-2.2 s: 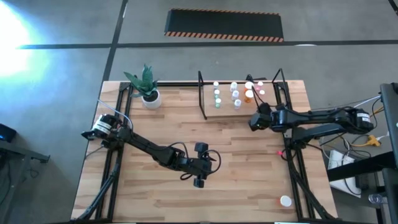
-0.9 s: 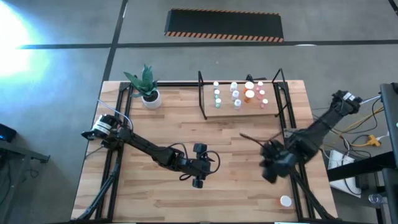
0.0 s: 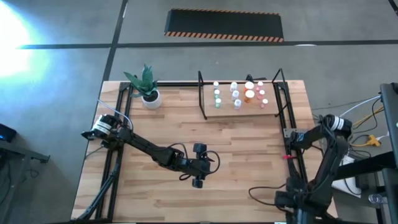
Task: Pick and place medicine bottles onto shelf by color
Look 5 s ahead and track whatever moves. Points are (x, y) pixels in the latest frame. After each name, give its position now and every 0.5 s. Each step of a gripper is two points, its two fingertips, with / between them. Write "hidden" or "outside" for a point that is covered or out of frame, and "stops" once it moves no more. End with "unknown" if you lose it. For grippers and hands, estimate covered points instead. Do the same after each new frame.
robot's right gripper: (289, 216)/(288, 199) (291, 216)/(290, 200) (292, 217)/(290, 201) (295, 218)/(293, 203) (289, 213)/(288, 204) (256, 160)/(258, 152) (249, 113)/(253, 107) (250, 109)/(254, 103) (248, 107)/(253, 101) (249, 106)/(254, 97) (252, 112)/(257, 104)

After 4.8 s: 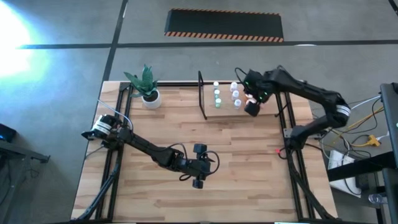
robot's left gripper: (215, 162)/(214, 171) (209, 151)/(210, 161) (182, 134)/(183, 138) (168, 128)/(168, 128) (163, 128)/(163, 128) (163, 129)/(163, 129) (163, 130)/(163, 130) (156, 127)/(156, 127) (157, 128)/(157, 128) stops
robot's right gripper: (252, 106)/(258, 97) (250, 130)/(251, 123) (251, 150)/(250, 144) (254, 152)/(254, 152) (255, 145)/(255, 145) (253, 140)/(253, 140) (252, 136)/(252, 136) stops

